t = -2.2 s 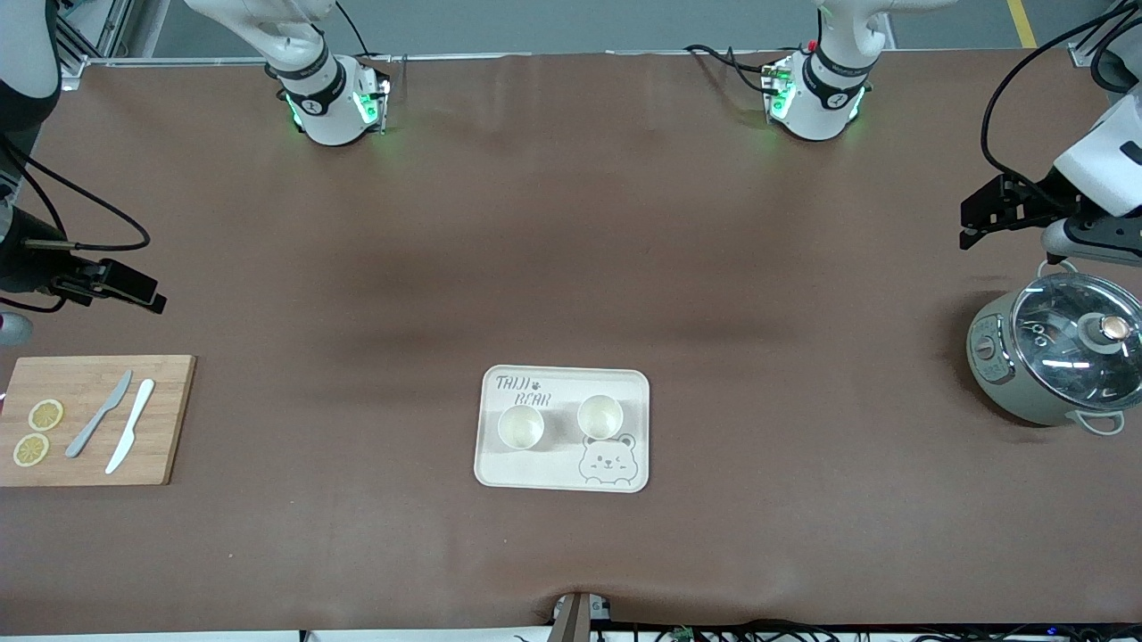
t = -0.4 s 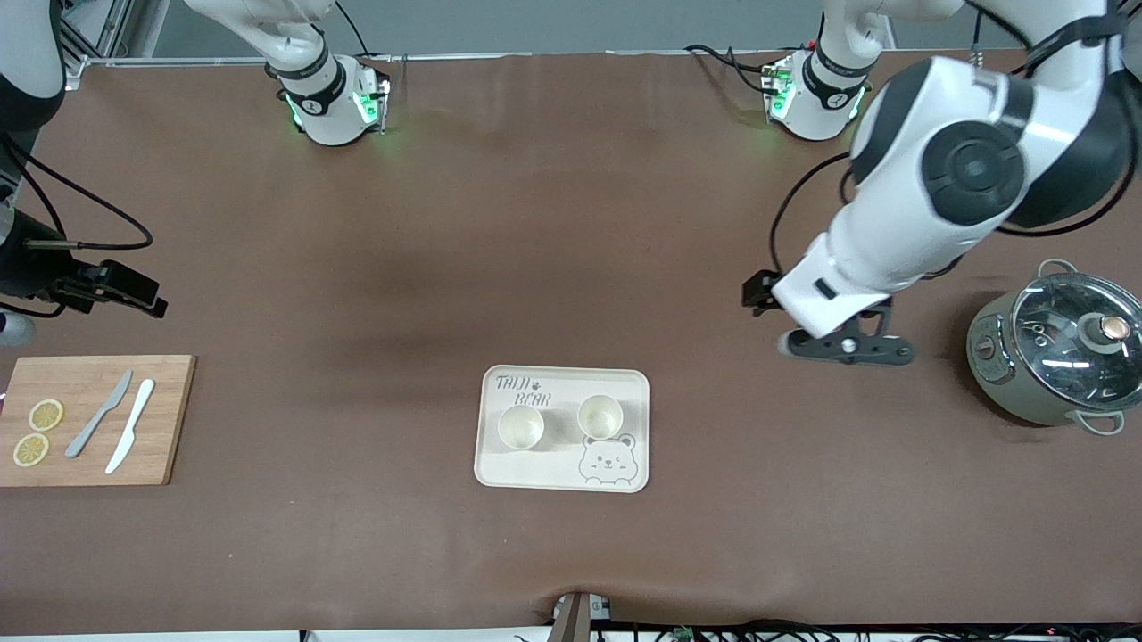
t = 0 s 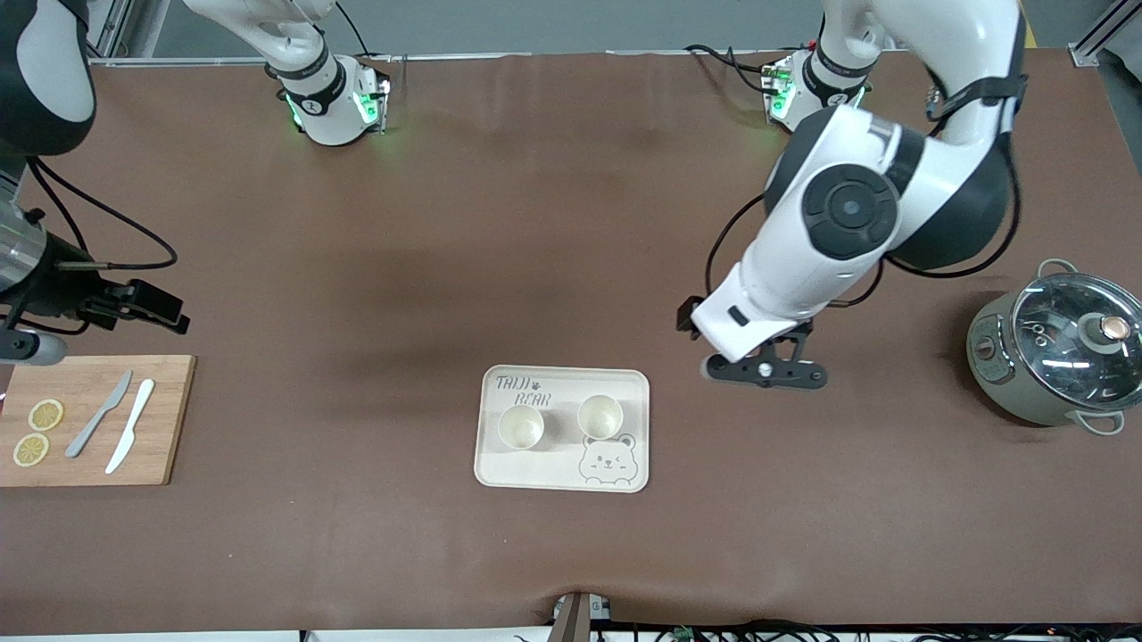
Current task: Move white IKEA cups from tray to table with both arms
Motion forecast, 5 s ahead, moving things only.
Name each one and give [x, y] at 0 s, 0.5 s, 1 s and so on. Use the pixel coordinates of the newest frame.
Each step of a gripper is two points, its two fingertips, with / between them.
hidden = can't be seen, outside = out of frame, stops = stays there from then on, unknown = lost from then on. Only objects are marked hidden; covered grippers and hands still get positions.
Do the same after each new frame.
white cup: [600, 417] [600, 417] [600, 417] [600, 417] [600, 417] [600, 417] [600, 417] [600, 417] [601, 414] [619, 396] [675, 360]
robot's left gripper: [695, 334]/[760, 340] [643, 367]/[703, 374] [616, 393]/[671, 401] [609, 413]/[662, 420] [604, 423]/[655, 431] [602, 423]/[652, 431] [602, 426]/[633, 427] [612, 424]/[614, 424] [615, 427]/[616, 427] [638, 399]/[640, 399] [697, 358]/[699, 358]
robot's right gripper: [119, 324]/[185, 328] [179, 353]/[241, 363] [278, 373]/[333, 392] [354, 394]/[404, 415] [405, 414]/[452, 433] [437, 416]/[483, 434] [469, 413]/[513, 430] [475, 410]/[519, 426] stops

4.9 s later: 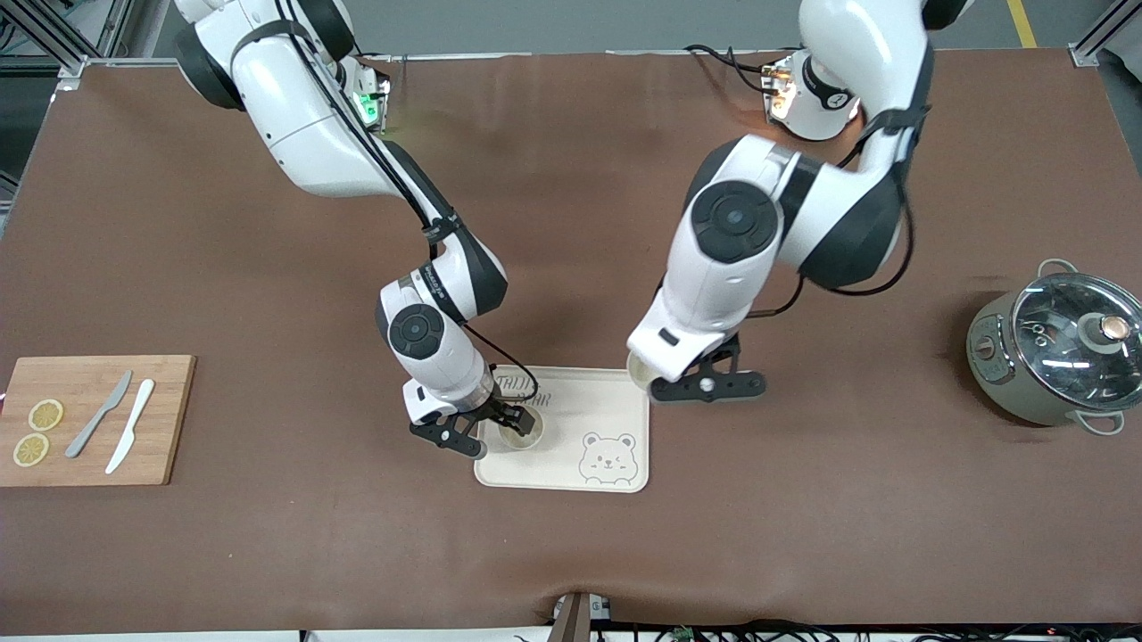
white cup: [521, 426] [521, 426] [521, 426] [516, 426] [513, 426] [496, 422] [415, 408] [307, 383] [222, 364] [245, 365] [268, 367]
white cup: [651, 369] [734, 336] [799, 292] [845, 262] [870, 257] [859, 261] [850, 274] [842, 284] [840, 287] stops
robot's left gripper: [677, 368]/[679, 368] [755, 341]/[757, 340] [824, 294]/[826, 294] [868, 264]/[870, 264] [893, 261]/[895, 261] [881, 263]/[882, 263] [869, 276]/[871, 277] [861, 287]/[862, 287] stops
robot's right gripper: [481, 415]/[524, 430] [489, 418]/[521, 428] [499, 421]/[513, 427] [504, 424]/[507, 425] [503, 427]/[505, 428] [486, 419]/[488, 420] [401, 403]/[403, 404] [289, 382]/[292, 383] [193, 370]/[196, 369] [227, 377]/[229, 377] [254, 374]/[256, 374]

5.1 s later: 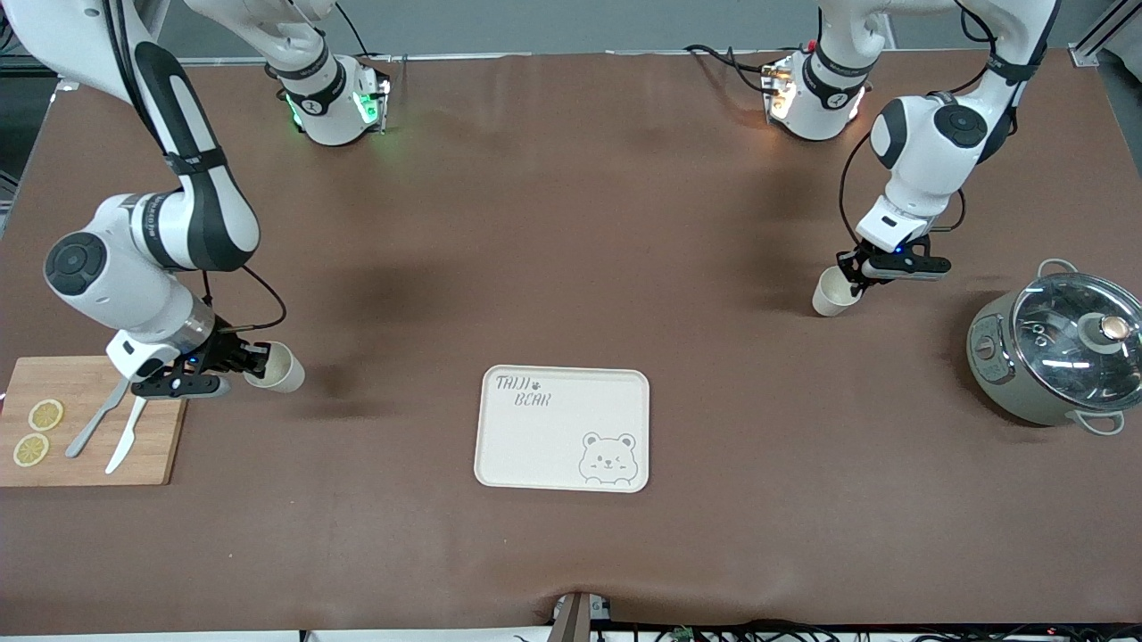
white cup: [275, 367] [283, 372] [290, 377] [298, 382] [301, 385] stops
robot's left gripper: [855, 294]/[856, 294] [845, 295]/[846, 295] [836, 295]/[849, 295] [827, 294]/[855, 296] [827, 297]/[854, 299] [828, 297]/[856, 299] [831, 288]/[866, 292] [836, 296]/[887, 302] [858, 312]/[914, 319] [889, 323]/[951, 329] [921, 288]/[989, 294]
robot's right gripper: [259, 374]/[262, 374] [264, 377]/[267, 377] [274, 384]/[277, 384] [283, 389]/[285, 389] [284, 391]/[286, 391] [286, 392]/[289, 392] [278, 393]/[297, 392] [261, 393]/[306, 390] [258, 393]/[305, 390] [249, 389]/[297, 386] [211, 373]/[265, 369]

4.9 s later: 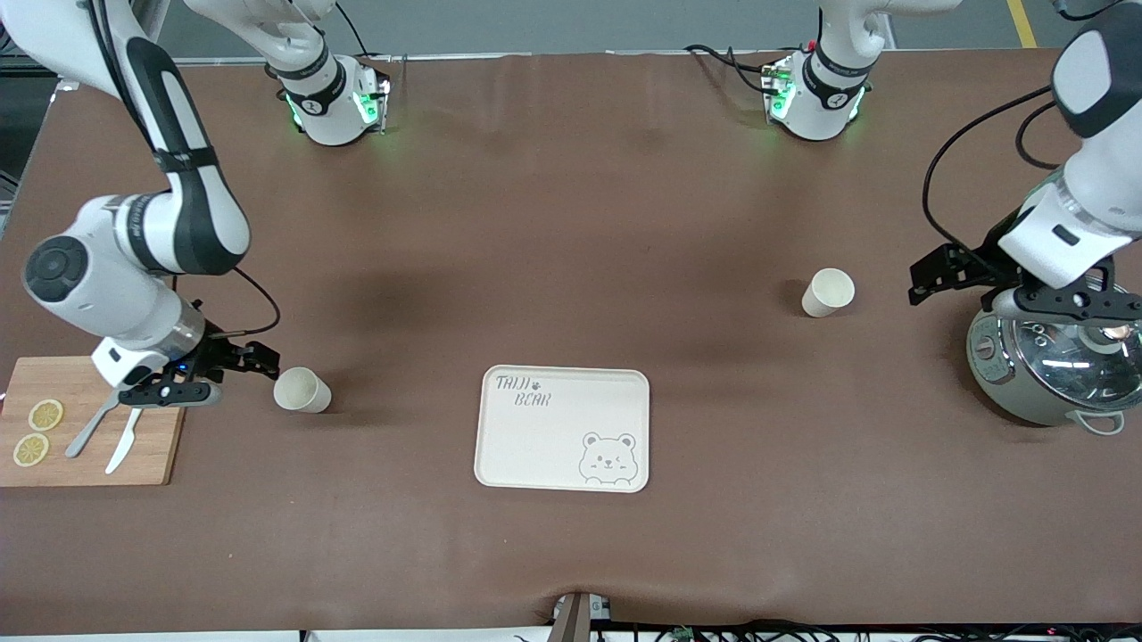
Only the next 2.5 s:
robot's left gripper: [913, 301]/[979, 306] [945, 250]/[1018, 257] [964, 218]/[1042, 227] [968, 222]/[1048, 231] [965, 214]/[1048, 223] [963, 212]/[1045, 221]
robot's right gripper: [224, 378]/[276, 375] [167, 357]/[227, 353] [120, 325]/[186, 320] [136, 313]/[202, 315] [148, 310]/[214, 313] [146, 309]/[213, 312]

